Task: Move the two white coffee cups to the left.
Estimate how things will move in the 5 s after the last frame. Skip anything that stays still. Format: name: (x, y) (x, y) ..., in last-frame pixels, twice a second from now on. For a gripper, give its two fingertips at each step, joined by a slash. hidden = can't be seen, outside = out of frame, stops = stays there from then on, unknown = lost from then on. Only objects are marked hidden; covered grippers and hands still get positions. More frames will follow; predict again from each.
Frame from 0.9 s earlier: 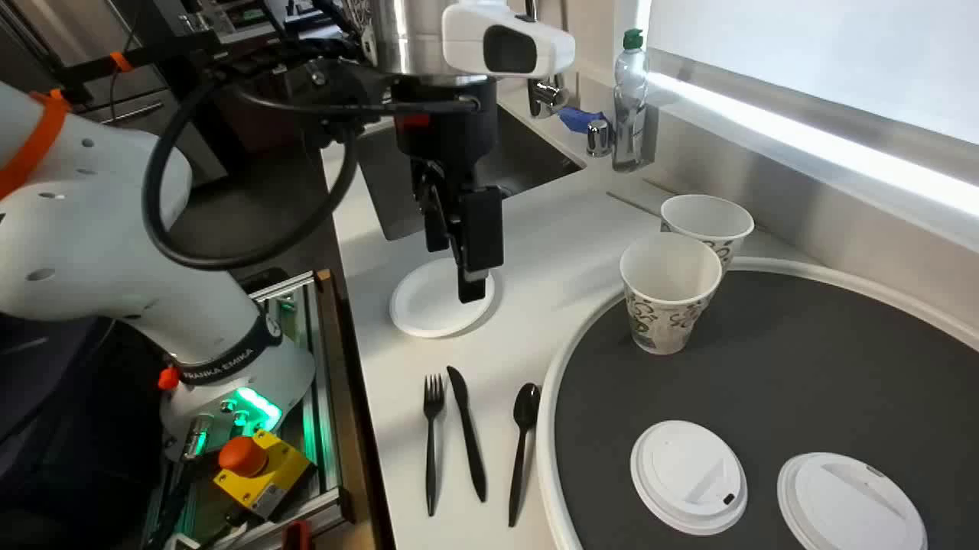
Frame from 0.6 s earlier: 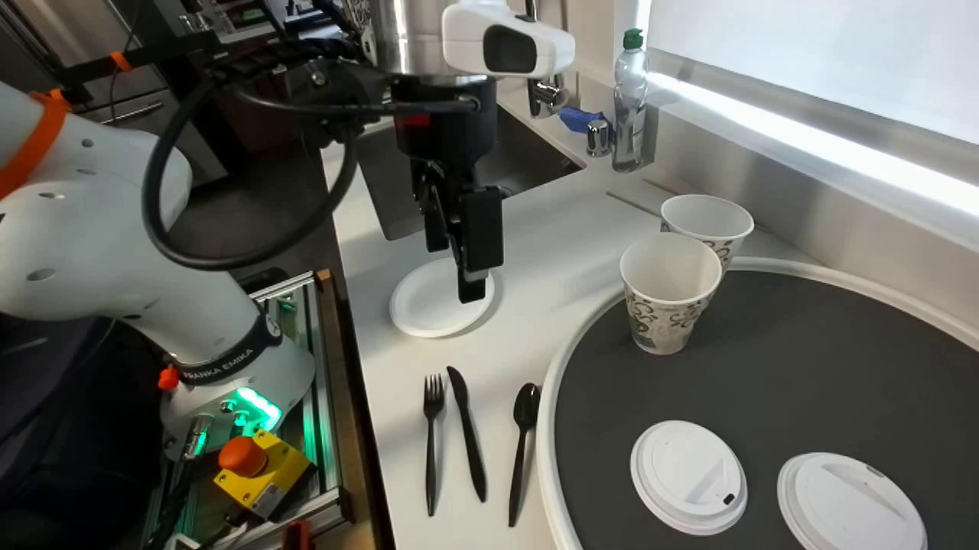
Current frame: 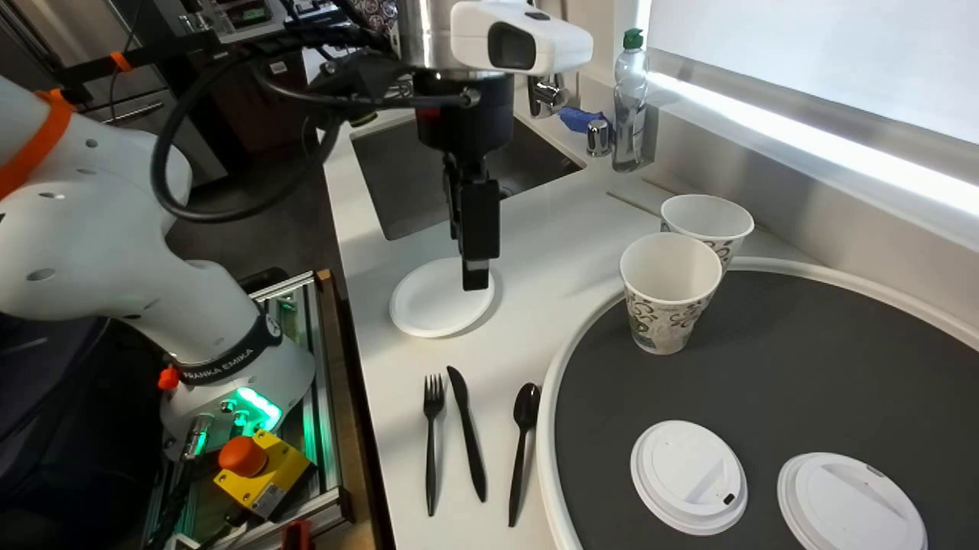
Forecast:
white patterned paper cup: (668, 290) (668, 290) (668, 290) (668, 290) (668, 290) (668, 291) (668, 291) (667, 292) (667, 291) (674, 284) (690, 259)
white patterned paper cup: (702, 247) (702, 247) (702, 247) (702, 247) (702, 247) (702, 248) (700, 248) (699, 249) (697, 247) (702, 239) (713, 210)
gripper: (476, 288)/(462, 242) (512, 258)/(521, 210) (590, 244)/(615, 191) (651, 236)/(687, 179) (663, 240)/(704, 184) (663, 248)/(702, 194) (665, 256)/(698, 207) (673, 257)/(688, 233) (680, 248)/(681, 245) (684, 244)/(685, 242) (704, 214)/(705, 211)

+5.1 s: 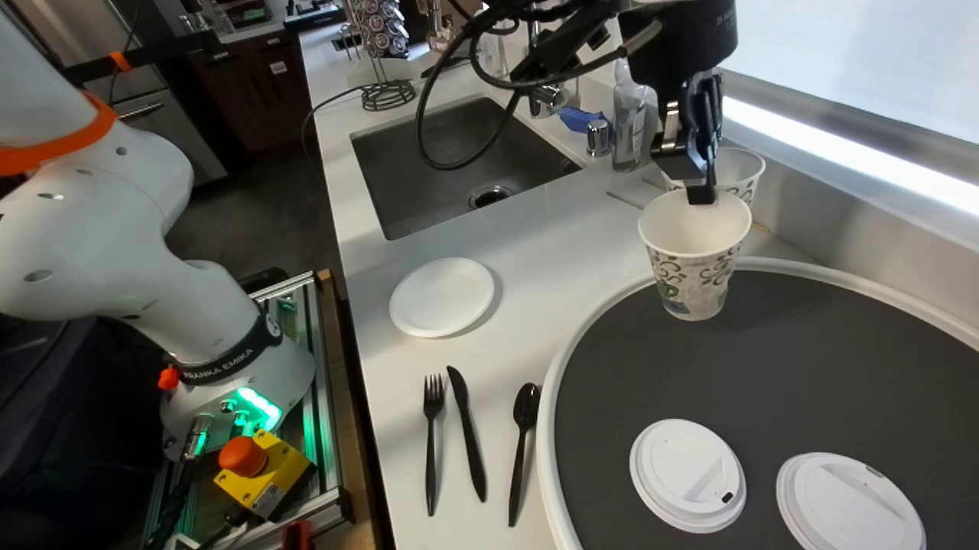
white patterned paper cup: (695, 251) (659, 221) (629, 212) (608, 218) (594, 226) (582, 230) (575, 228) stops
white patterned paper cup: (716, 202) (667, 180) (630, 176) (608, 184) (595, 193) (585, 197) (579, 196) stops
gripper: (703, 204)/(704, 202) (665, 173)/(665, 170) (629, 171)/(629, 169) (605, 188)/(604, 186) (591, 198)/(591, 196) (587, 194)/(588, 193) (582, 200)/(583, 185) (578, 206)/(581, 172) (580, 205)/(582, 170) (584, 201)/(585, 166) (594, 181)/(596, 145)

